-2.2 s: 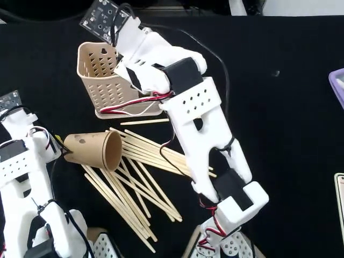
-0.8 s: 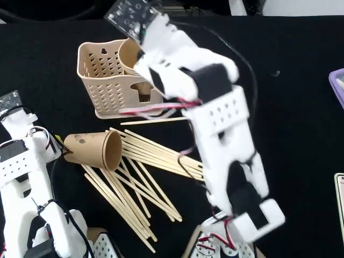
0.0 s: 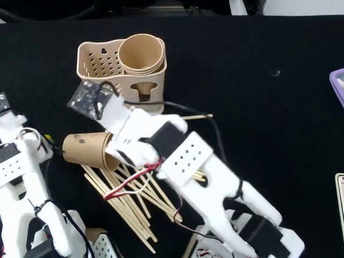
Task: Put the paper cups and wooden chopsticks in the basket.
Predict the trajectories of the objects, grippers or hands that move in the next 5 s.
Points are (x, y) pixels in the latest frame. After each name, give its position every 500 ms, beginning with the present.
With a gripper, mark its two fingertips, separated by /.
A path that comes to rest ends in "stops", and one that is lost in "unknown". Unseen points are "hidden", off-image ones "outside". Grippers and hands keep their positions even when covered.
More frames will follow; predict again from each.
brown paper cup: (93, 150) (93, 150) (93, 150) (94, 146) (109, 136) (133, 106) (146, 54) (146, 40) (143, 48) (142, 51) (141, 54)
left gripper: (48, 147)/(58, 151) (30, 150)/(40, 153) stops
right gripper: (117, 150)/(132, 139) (112, 168)/(124, 150) (103, 168)/(114, 154) (98, 162)/(106, 154) (107, 155)/(113, 150) (132, 127)/(135, 122) (145, 77)/(148, 72) (145, 58)/(149, 53) (144, 63)/(150, 57) (142, 67)/(152, 59) (144, 77)/(156, 66)

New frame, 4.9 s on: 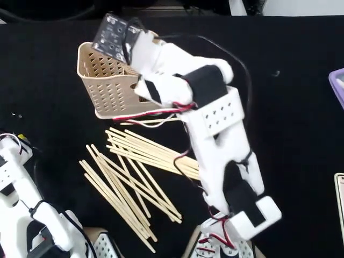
wooden chopstick: (157, 165) (157, 165) (157, 165) (156, 167) (154, 164) (153, 158) (153, 158) (152, 162) (147, 169) (148, 167) (149, 166)
right gripper: (141, 71)/(153, 60) (151, 118)/(164, 106) (158, 159)/(170, 143) (161, 171)/(171, 156) (164, 169)/(172, 159) (168, 167)/(174, 159) (164, 172)/(176, 157) (163, 173)/(174, 160) (159, 179)/(170, 165) (159, 177)/(167, 168) (160, 174)/(168, 164)

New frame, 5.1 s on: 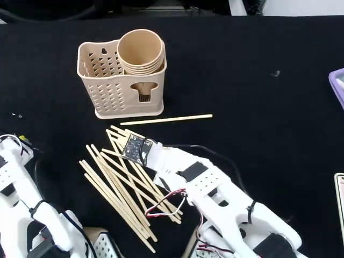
wooden chopstick: (149, 166) (151, 165) (153, 164) (152, 166) (152, 167) (151, 167) (149, 168) (145, 164) (135, 128) (106, 75) (70, 38)
wooden chopstick: (154, 160) (154, 160) (154, 161) (154, 163) (154, 164) (153, 165) (151, 166) (148, 163) (137, 127) (108, 74) (72, 37)
left gripper: (30, 151)/(40, 153) (30, 151)/(40, 153) (30, 151)/(40, 153) (30, 151)/(40, 153) (30, 151)/(40, 153) (30, 151)/(40, 153) (30, 151)/(40, 153) (30, 151)/(40, 153) (33, 152)/(43, 154) (51, 156)/(60, 157) (72, 159)/(81, 160)
right gripper: (160, 173)/(169, 162) (158, 174)/(168, 161) (156, 175)/(167, 160) (160, 178)/(172, 164) (160, 179)/(171, 164) (156, 177)/(165, 164) (156, 175)/(163, 167) (157, 171)/(160, 166) (149, 140)/(154, 135) (113, 90)/(120, 84) (72, 48)/(79, 42)

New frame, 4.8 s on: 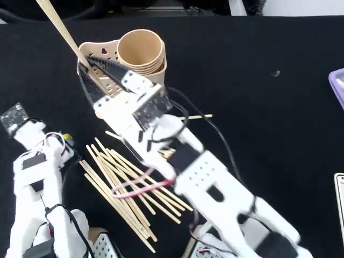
wooden chopstick: (74, 47) (64, 24) (83, 30) (83, 33) (83, 32) (86, 31) (94, 63) (107, 66) (112, 67) stops
wooden chopstick: (76, 46) (66, 23) (84, 29) (84, 33) (83, 32) (87, 31) (95, 67) (108, 81) (113, 86) stops
right gripper: (79, 61)/(87, 56) (61, 27)/(68, 22) (80, 31)/(87, 27) (80, 35)/(87, 31) (80, 35)/(87, 31) (83, 33)/(89, 30) (84, 28)/(98, 20) (113, 77)/(129, 68) (128, 135)/(143, 122) (133, 187)/(146, 170) (140, 179)/(152, 163)

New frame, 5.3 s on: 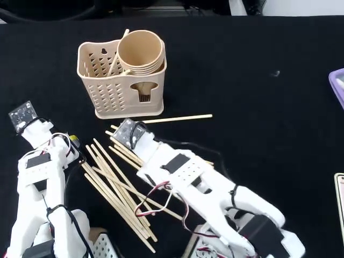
pair of wooden chopsticks: (153, 169) (152, 169) (150, 169) (141, 131) (101, 40) (73, 16) (82, 28) (88, 53) (98, 62) stops
left gripper: (74, 161)/(83, 162) (74, 161)/(83, 162) (74, 161)/(83, 162) (74, 161)/(83, 162) (74, 161)/(83, 162) (74, 161)/(83, 162) (74, 161)/(83, 162) (74, 161)/(83, 162) (74, 161)/(83, 162) (66, 159)/(75, 159) (46, 156)/(54, 153)
right gripper: (144, 171)/(155, 157) (145, 171)/(153, 161) (147, 169)/(152, 164) (139, 134)/(144, 129) (96, 41)/(103, 35) (68, 18)/(76, 12) (79, 31)/(86, 26) (88, 43)/(105, 35) (127, 98)/(145, 87) (130, 178)/(145, 161) (121, 204)/(133, 185)

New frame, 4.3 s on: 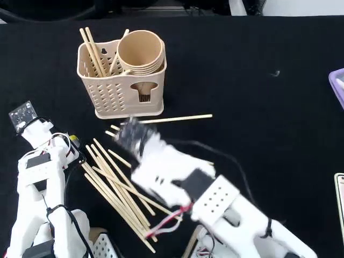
bundle of wooden chopsticks: (119, 198) (119, 198) (119, 198) (121, 195) (126, 187) stops
wooden chopstick: (120, 213) (120, 213) (120, 213) (122, 211) (123, 211) (123, 211) (123, 210) (126, 204) (127, 203) (126, 198) (125, 191)
left gripper: (74, 161)/(83, 162) (54, 157)/(63, 156) (37, 154)/(46, 151) stops
right gripper: (134, 168)/(149, 152) (125, 194)/(137, 175) (117, 214)/(128, 194) (119, 207)/(129, 190) (125, 199)/(134, 184) (119, 216)/(128, 198) (118, 213)/(127, 196) (123, 207)/(132, 189) (125, 205)/(134, 188) (126, 200)/(132, 188) (127, 193)/(131, 188)

